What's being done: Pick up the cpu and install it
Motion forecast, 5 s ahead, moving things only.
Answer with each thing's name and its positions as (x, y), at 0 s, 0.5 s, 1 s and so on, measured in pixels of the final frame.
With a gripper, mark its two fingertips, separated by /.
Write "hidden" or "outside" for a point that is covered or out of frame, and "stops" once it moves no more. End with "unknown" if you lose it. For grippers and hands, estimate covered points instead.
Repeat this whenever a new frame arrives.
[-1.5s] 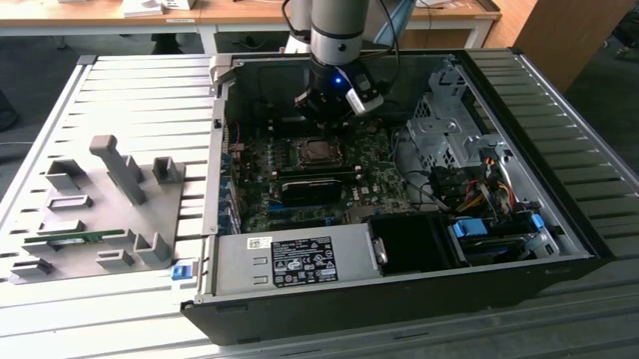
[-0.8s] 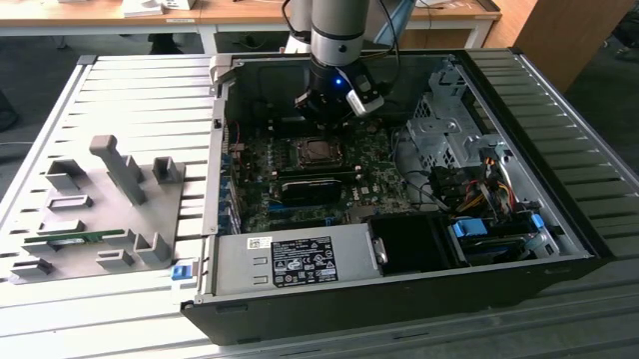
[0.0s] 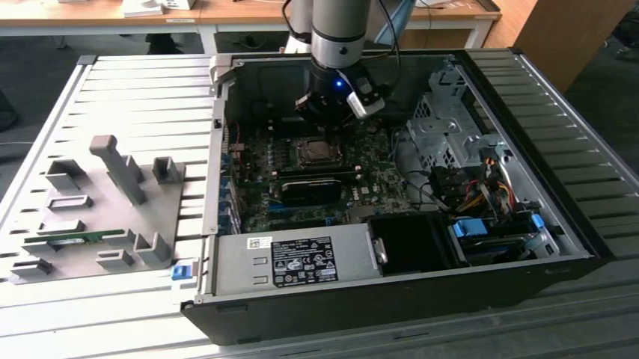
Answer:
gripper: (329, 142)/(329, 143) (329, 143)/(329, 143) (330, 144)/(329, 144) (330, 137)/(330, 137) (331, 130)/(330, 130) (332, 134)/(331, 134) (334, 141)/(333, 141) (335, 145)/(335, 145) (336, 150)/(336, 150) (336, 153)/(336, 153) (336, 156)/(335, 156)

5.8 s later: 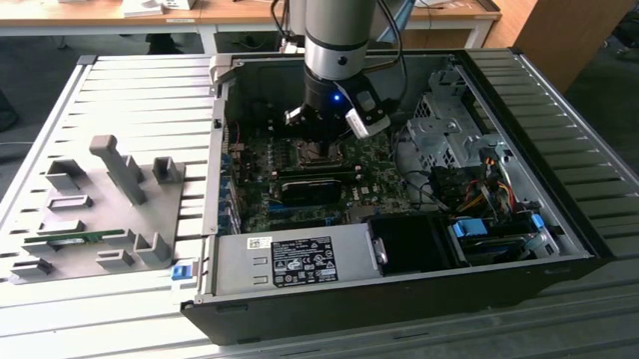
gripper: (326, 159)/(325, 159) (321, 161)/(321, 161) (315, 163)/(314, 164) (315, 167)/(314, 167) (314, 169)/(314, 169) (313, 165)/(313, 165) (313, 167)/(313, 167) (313, 170)/(312, 170) stops

